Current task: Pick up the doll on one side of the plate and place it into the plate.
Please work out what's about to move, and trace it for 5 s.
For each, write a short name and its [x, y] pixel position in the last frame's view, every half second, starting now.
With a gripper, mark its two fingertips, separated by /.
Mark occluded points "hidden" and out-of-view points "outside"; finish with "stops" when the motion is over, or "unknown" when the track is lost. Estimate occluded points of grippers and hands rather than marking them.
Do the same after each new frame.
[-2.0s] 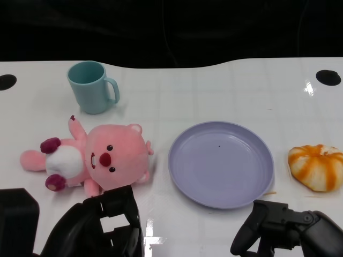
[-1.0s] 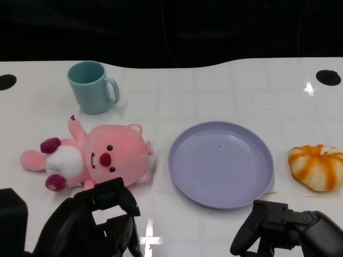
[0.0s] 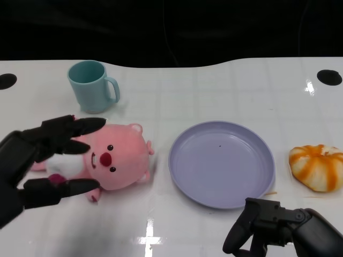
pink plush doll: [93, 158] [93, 158] [93, 158] [95, 154] [98, 149] [99, 148] [101, 157] [111, 159] [126, 145] [148, 132] [190, 134]
left gripper: [100, 184]/[106, 121] [79, 190]/[91, 120] [78, 182]/[85, 124] [77, 174]/[83, 128] [80, 164]/[85, 130] [83, 159]/[88, 133] [85, 171]/[88, 142] [96, 170]/[98, 142] [110, 154]/[113, 126] [129, 140]/[133, 110] [169, 142]/[172, 113]
right gripper: [234, 253]/[225, 250] [234, 253]/[226, 251] [234, 253]/[225, 251] [235, 254]/[225, 252] [235, 256]/[226, 254] [235, 256]/[226, 256] [236, 256]/[227, 256] [237, 256]/[229, 254] [236, 256]/[228, 254] [234, 256]/[225, 254] [226, 256]/[217, 256]

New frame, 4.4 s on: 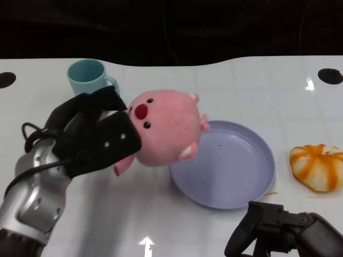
pink plush doll: [139, 131] [182, 134] [214, 139] [225, 146] [226, 151] stops
left gripper: [121, 139]/[125, 110] [161, 142]/[165, 112] [192, 146]/[195, 116] [205, 152]/[209, 117] [208, 157]/[215, 106] [199, 162]/[207, 105] [181, 165]/[191, 112] [162, 168]/[174, 118] [147, 206]/[156, 166] [132, 250]/[133, 206] [128, 256]/[125, 217]
right gripper: [235, 256]/[227, 254] [228, 256]/[219, 256] [223, 256]/[214, 256] [222, 256]/[213, 256] [224, 256]/[215, 256] [227, 256]/[218, 256] [231, 255]/[222, 253] [235, 254]/[226, 251] [235, 251]/[226, 248] [235, 249]/[227, 246] [236, 248]/[227, 244]

